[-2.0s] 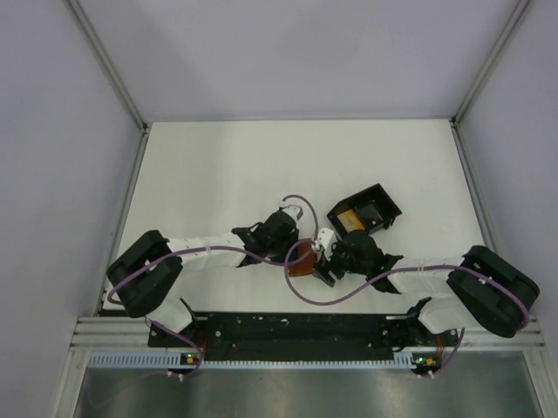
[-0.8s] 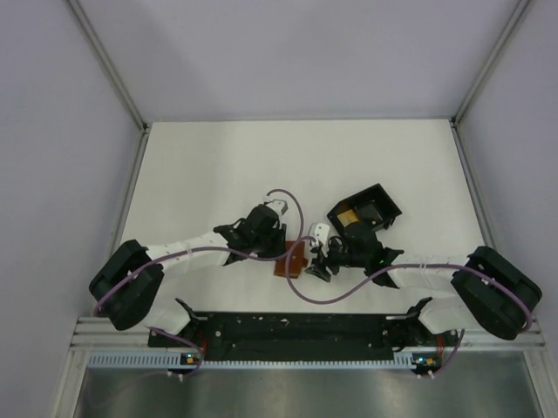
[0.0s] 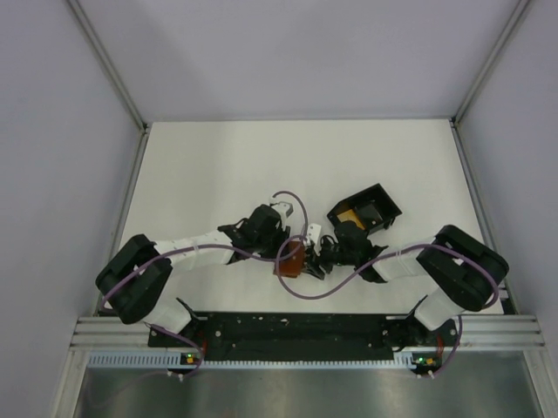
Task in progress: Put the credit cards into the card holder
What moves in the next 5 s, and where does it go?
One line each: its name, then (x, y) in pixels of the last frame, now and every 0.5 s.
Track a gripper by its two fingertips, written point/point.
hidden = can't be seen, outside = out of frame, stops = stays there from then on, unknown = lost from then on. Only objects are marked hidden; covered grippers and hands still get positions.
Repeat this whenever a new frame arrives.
brown leather card holder: (289, 259) (292, 260) (296, 260) (298, 258) (300, 255) (303, 253) (310, 257) (318, 260) stops
robot's left gripper: (285, 256)/(290, 257) (283, 253)/(288, 254) (284, 251)/(288, 252) (286, 250)/(291, 251) (287, 249)/(291, 249) (288, 251)/(292, 252) (298, 258)/(301, 259) (302, 257)/(306, 258) (313, 255)/(316, 257) (312, 262)/(314, 263) (313, 262)/(315, 263)
robot's right gripper: (300, 268)/(305, 253) (303, 263)/(304, 259) (306, 263)/(308, 259) (308, 264)/(309, 260) (306, 258)/(308, 254) (308, 254)/(310, 250) (310, 251)/(312, 248) (321, 240)/(333, 229) (343, 252)/(347, 252) (339, 264)/(341, 264) (342, 258)/(342, 258)

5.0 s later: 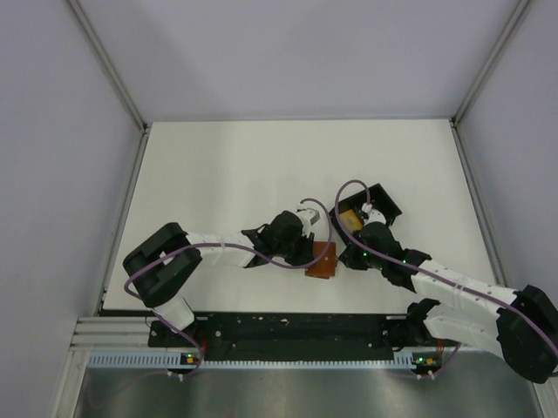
robot's left gripper: (313, 262)/(315, 263) (313, 262)/(315, 263) (315, 261)/(318, 262) (318, 260)/(320, 261) (308, 254)/(322, 260) (292, 250)/(313, 257) (283, 253)/(308, 261) (294, 258)/(302, 261) (296, 259)/(303, 261) stops
robot's right gripper: (341, 257)/(341, 257) (333, 257)/(333, 257) (332, 256)/(332, 256) (339, 250)/(339, 250) (346, 258)/(347, 258) (338, 262)/(339, 262) (332, 262)/(333, 262) (319, 259)/(320, 259) (319, 257)/(320, 257) (319, 254)/(322, 255) (332, 254)/(334, 254)

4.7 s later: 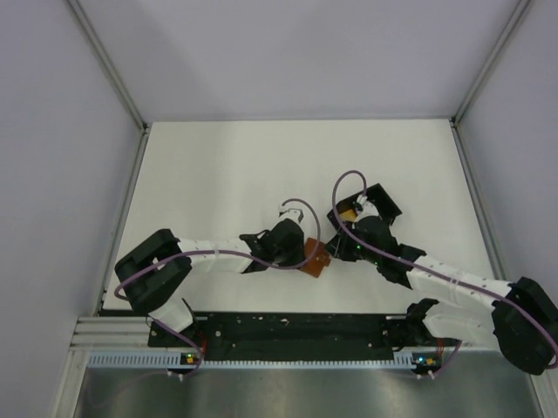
robot's right gripper: (325, 247)/(329, 247) (336, 262)/(337, 262) (327, 258)/(328, 258) (331, 252)/(331, 252) (324, 255)/(324, 255) (322, 254)/(322, 254) (332, 257)/(333, 257) (326, 258)/(327, 258) (322, 256)/(323, 256) (318, 251)/(318, 251) (319, 248)/(320, 248)

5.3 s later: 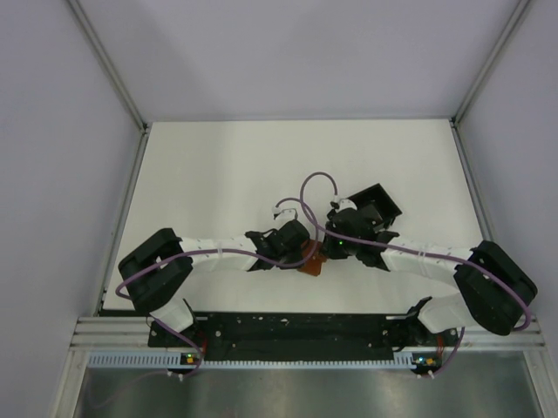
robot's left gripper: (297, 262)/(300, 262) (297, 262)/(300, 262) (297, 262)/(300, 262) (297, 262)/(300, 261) (297, 261)/(300, 261) (297, 260)/(300, 260) (292, 262)/(302, 262) (286, 255)/(289, 255) (300, 253)/(303, 253) stops
robot's right gripper: (321, 250)/(322, 250) (319, 254)/(329, 253) (318, 256)/(325, 254) (318, 257)/(320, 256) (315, 253)/(326, 245) (316, 262)/(322, 254) (319, 257)/(327, 250) stops

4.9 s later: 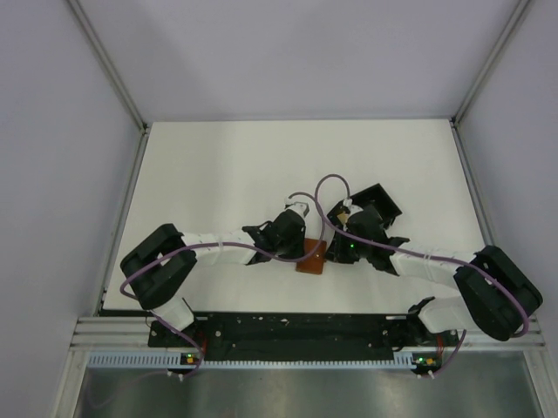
robot's right gripper: (324, 256)/(325, 256) (315, 251)/(315, 251) (318, 245)/(318, 245) (322, 253)/(322, 253) (318, 251)/(318, 251) stops

